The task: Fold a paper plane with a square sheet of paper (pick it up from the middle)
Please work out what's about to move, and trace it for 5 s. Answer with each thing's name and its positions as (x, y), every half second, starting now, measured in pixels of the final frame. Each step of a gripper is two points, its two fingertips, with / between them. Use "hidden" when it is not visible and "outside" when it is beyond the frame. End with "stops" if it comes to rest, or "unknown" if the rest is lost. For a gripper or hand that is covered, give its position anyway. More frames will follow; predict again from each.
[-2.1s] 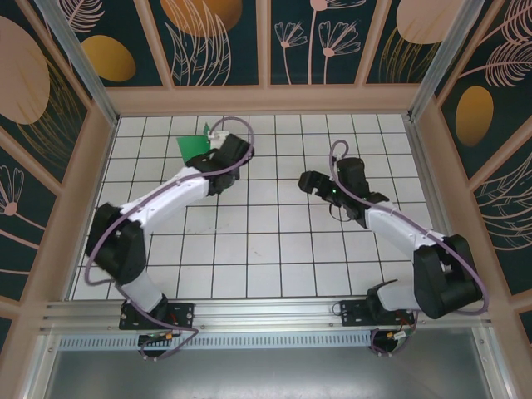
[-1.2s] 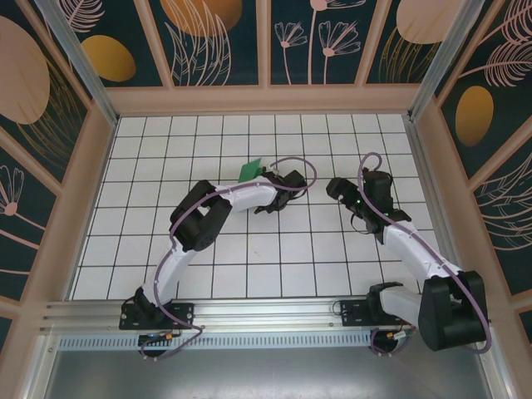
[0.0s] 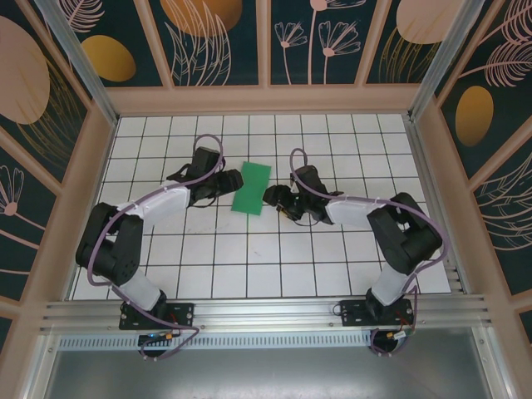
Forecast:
green paper sheet: (251, 188) (251, 188) (250, 190) (249, 190) (249, 191) (252, 196) (253, 198) (253, 197) (250, 194) stops
robot's left gripper: (223, 187)/(239, 181) (243, 178)/(251, 174) (239, 183)/(247, 179) (239, 183)/(247, 179) (238, 185)/(246, 181) (240, 197)/(247, 193) (240, 201)/(246, 198) (240, 201)/(246, 198) (240, 201)/(245, 198) (240, 186)/(245, 183) (237, 189)/(241, 187)
robot's right gripper: (265, 199)/(278, 208) (261, 192)/(273, 201) (262, 195)/(273, 203) (256, 202)/(266, 210) (258, 207)/(258, 207) (265, 215)/(265, 216) (266, 217)/(268, 218) (265, 214)/(266, 215) (255, 202)/(256, 202) (254, 201)/(254, 201) (252, 199)/(253, 199)

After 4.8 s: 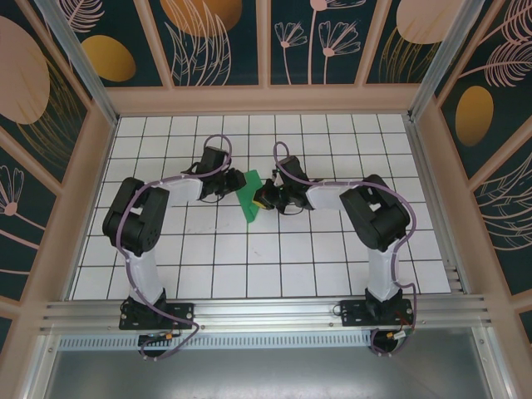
robot's left gripper: (238, 184)/(243, 182) (237, 189)/(241, 188) (237, 189)/(241, 188) (237, 190)/(241, 188) (237, 190)/(241, 188) (237, 190)/(241, 188) (237, 190)/(241, 188) (232, 182)/(238, 179) (237, 190)/(239, 189) (241, 197)/(242, 197) (242, 198)/(243, 197)
robot's right gripper: (254, 201)/(254, 201) (250, 197)/(250, 197) (249, 197)/(249, 198) (248, 197)/(248, 197) (248, 198)/(249, 199) (248, 199)/(249, 199) (247, 199)/(248, 200) (243, 195)/(248, 199) (248, 199)/(248, 199) stops

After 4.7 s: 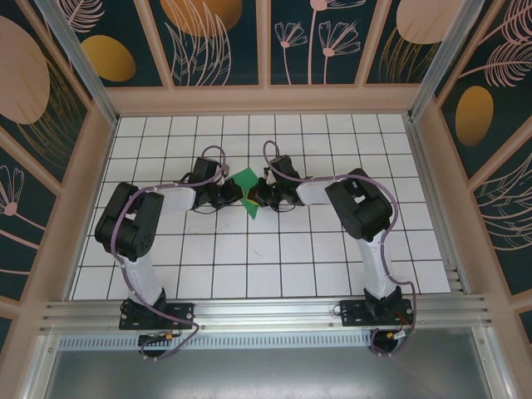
robot's right gripper: (248, 199)/(248, 199) (248, 199)/(248, 199) (248, 198)/(248, 199) (252, 215)/(252, 215) (251, 217)/(251, 217) (251, 213)/(252, 214) (253, 192)/(254, 193) (257, 192)/(258, 192) (257, 182)/(258, 183) stops

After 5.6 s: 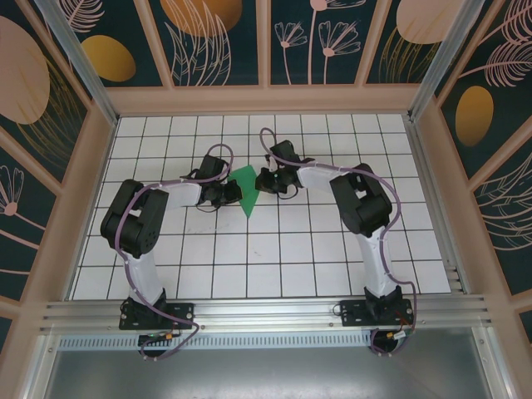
robot's left gripper: (237, 197)/(239, 196) (228, 191)/(234, 189) (241, 209)/(244, 207) (239, 213)/(240, 213) (239, 213)/(239, 213) (241, 213)/(241, 213) (240, 218)/(240, 218) (240, 219)/(240, 218) (240, 219)/(240, 219) (236, 218)/(241, 215) (233, 203)/(239, 200)
robot's right gripper: (257, 188)/(259, 188) (254, 197)/(255, 198) (254, 197)/(255, 198) (252, 195)/(254, 196) (245, 203)/(246, 203) (247, 206)/(247, 206) (246, 206)/(246, 207) (244, 209)/(244, 209) (254, 196)/(255, 196) (265, 184)/(270, 186) (252, 192)/(261, 196)

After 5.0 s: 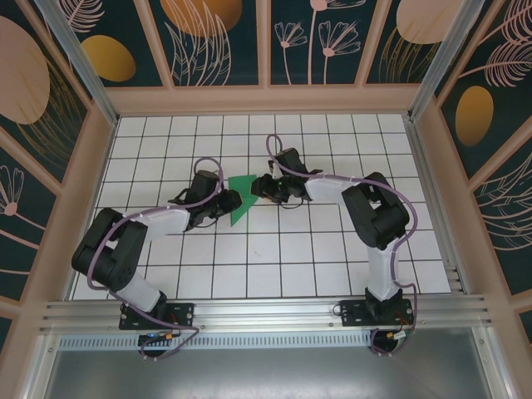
green paper sheet: (241, 196) (241, 196) (240, 195) (254, 195) (272, 195) (277, 195) (279, 193) (280, 192) (280, 194) stops
robot's left gripper: (233, 203)/(239, 200) (230, 204)/(235, 201) (229, 204)/(235, 202) (226, 196)/(240, 191) (237, 198)/(256, 199) (246, 192)/(262, 201) (259, 198)/(270, 207) (264, 199)/(272, 207) (266, 200)/(272, 206) (269, 200)/(271, 202) (271, 200)/(272, 201)
robot's right gripper: (252, 192)/(261, 196) (250, 197)/(260, 201) (248, 201)/(251, 202) (263, 200)/(263, 201) (280, 201)/(281, 201) (280, 196)/(281, 196) (280, 195)/(280, 195) (278, 195)/(278, 195) (277, 195)/(277, 196) (275, 194)/(276, 195) (284, 179)/(292, 186)

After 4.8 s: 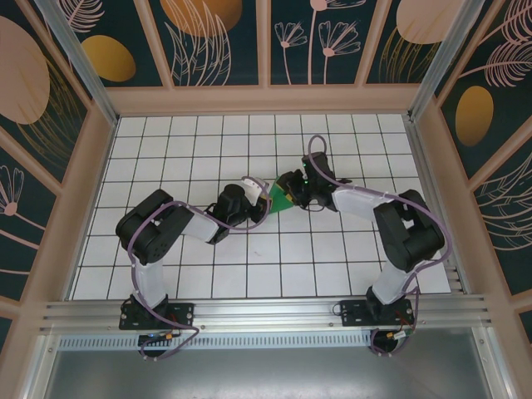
robot's left gripper: (270, 199)/(271, 200) (273, 204)/(274, 204) (273, 207)/(274, 207) (272, 209)/(273, 210) (271, 209)/(272, 209) (272, 207)/(273, 207) (269, 211)/(270, 210) (268, 210)/(269, 210) (265, 210)/(266, 209) stops
robot's right gripper: (279, 184)/(285, 193) (287, 189)/(295, 194) (283, 186)/(292, 193) (288, 187)/(291, 189) (288, 183)/(297, 189) (283, 193)/(292, 198) (276, 197)/(285, 202) (274, 196)/(282, 200) stops

